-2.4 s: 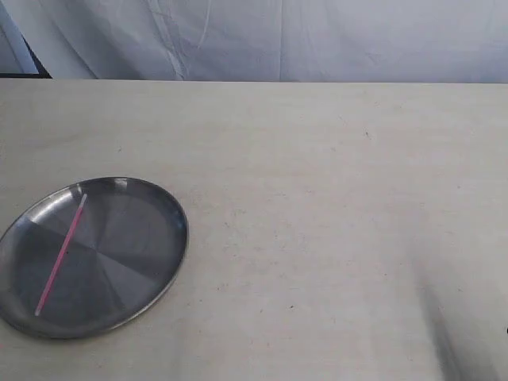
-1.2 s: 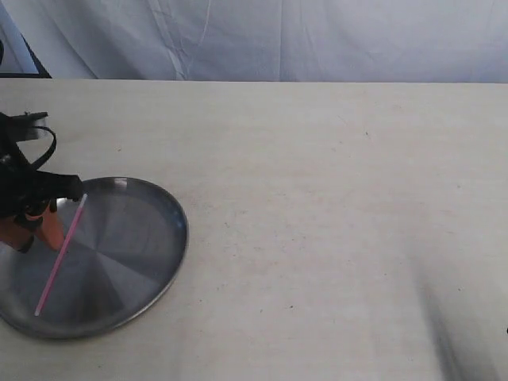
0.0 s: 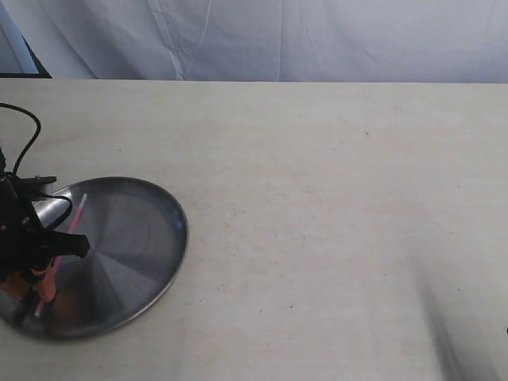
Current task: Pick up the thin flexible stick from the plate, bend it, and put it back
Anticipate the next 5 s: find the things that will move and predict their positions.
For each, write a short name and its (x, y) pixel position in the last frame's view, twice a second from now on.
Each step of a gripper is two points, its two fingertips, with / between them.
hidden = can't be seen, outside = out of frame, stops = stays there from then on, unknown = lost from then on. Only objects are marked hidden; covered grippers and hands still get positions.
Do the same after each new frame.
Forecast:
pink flexible glow stick: (61, 255) (62, 254) (63, 253) (61, 234) (97, 224) (125, 187) (129, 176) (129, 166) (130, 161) stops
robot's left gripper: (33, 305)/(57, 303) (39, 310)/(42, 309) (38, 307)/(41, 308) (38, 283)/(41, 283) (78, 272)/(81, 272) (108, 243)/(111, 243) (114, 234)/(116, 234) (114, 223)/(116, 223) (115, 222)/(117, 222) stops
robot's right gripper: outside outside outside outside outside outside outside (226, 55)/(234, 58) (155, 76)/(199, 98) (140, 95)/(183, 116) (113, 98)/(156, 117)

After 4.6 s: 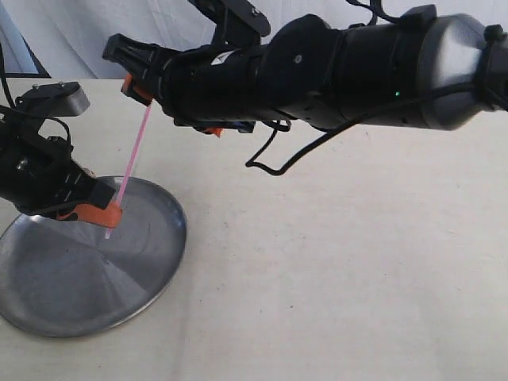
pink flexible glow stick: (131, 161) (132, 161) (127, 163) (126, 158) (131, 143) (138, 118) (154, 111) (175, 117) (185, 126) (193, 140) (201, 147)
robot's left gripper: (118, 221)/(120, 222) (118, 221)/(120, 222) (119, 221)/(126, 222) (117, 218)/(134, 221) (150, 218)/(150, 218) (163, 188)/(164, 188) (188, 193)/(188, 194) (191, 197)/(192, 198) (166, 189)/(167, 190) (176, 177)/(177, 178) (183, 166)/(184, 167)
robot's right gripper: (126, 83)/(170, 105) (115, 103)/(154, 119) (133, 112)/(136, 114) (127, 99)/(130, 100) (125, 93)/(128, 95) (122, 58)/(126, 59) (129, 50)/(133, 50) (175, 71)/(178, 72) (195, 87)/(198, 87) (214, 126)/(218, 126) (225, 144)/(229, 144)

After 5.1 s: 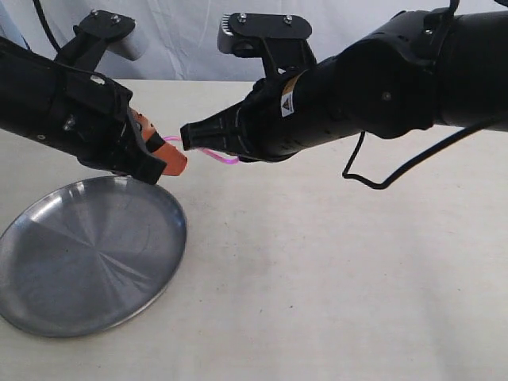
pink flexible glow stick: (202, 148) (203, 148) (204, 148) (203, 144) (204, 120) (206, 86) (207, 57) (208, 45) (209, 60) (209, 77) (211, 88)
robot's left gripper: (184, 165)/(185, 166) (187, 163)/(188, 164) (187, 160)/(189, 161) (186, 152)/(187, 152) (193, 121)/(195, 121) (207, 72)/(208, 71) (206, 31)/(207, 29) (214, 27)/(215, 25) (220, 46)/(221, 44) (221, 62)/(222, 61) (221, 75)/(222, 74)
robot's right gripper: (227, 149)/(230, 149) (228, 156)/(231, 154) (228, 157)/(231, 156) (228, 166)/(231, 168) (224, 144)/(225, 148) (213, 116)/(214, 119) (209, 79)/(210, 83) (210, 63)/(212, 66) (204, 81)/(206, 82) (200, 106)/(203, 106) (207, 122)/(209, 120)

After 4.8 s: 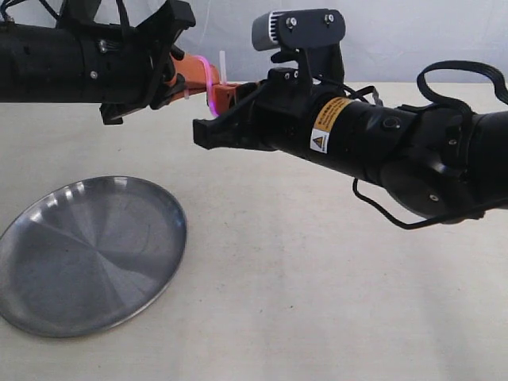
pink flexible glow stick: (210, 85) (212, 92) (213, 94) (214, 101) (218, 86) (213, 81) (163, 13) (138, 90) (95, 194) (95, 228) (94, 243)
robot's left gripper: (221, 70)/(222, 68) (222, 77)/(223, 76) (222, 78)/(223, 77) (221, 86)/(222, 85) (221, 70)/(221, 69) (219, 68)/(220, 66) (174, 44)/(175, 43) (139, 119)/(140, 119) (80, 222)/(82, 222) (65, 248)/(99, 247) (49, 152)/(50, 152)
robot's right gripper: (202, 115)/(205, 114) (209, 124)/(212, 122) (210, 122)/(213, 120) (211, 133)/(213, 130) (222, 110)/(225, 110) (227, 109)/(242, 117) (238, 117)/(272, 135) (308, 90)/(341, 112) (310, 94)/(344, 114) (311, 95)/(345, 114) (331, 134)/(345, 137)

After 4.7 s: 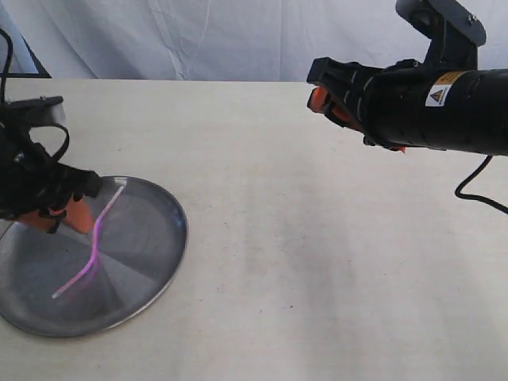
robot's left gripper: (62, 231)/(95, 231) (34, 135)/(34, 135) outside (134, 139)/(134, 139) (102, 131)/(103, 132) (55, 102)/(56, 103) stops
robot's right gripper: (311, 98)/(346, 115) (341, 139)/(342, 139) (359, 162)/(359, 162) (371, 170)/(371, 170) (410, 203)/(410, 203) (425, 198)/(425, 198) outside outside outside outside outside

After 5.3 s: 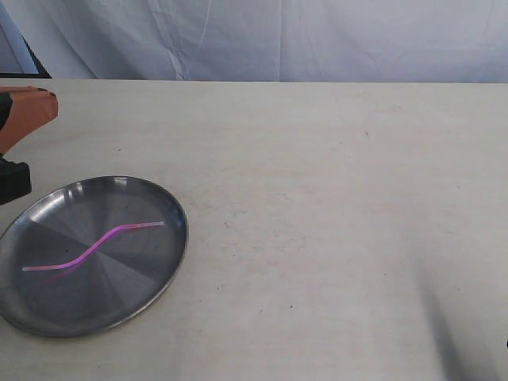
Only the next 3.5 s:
robot's left gripper: (55, 105)/(55, 105) outside outside outside outside outside outside outside

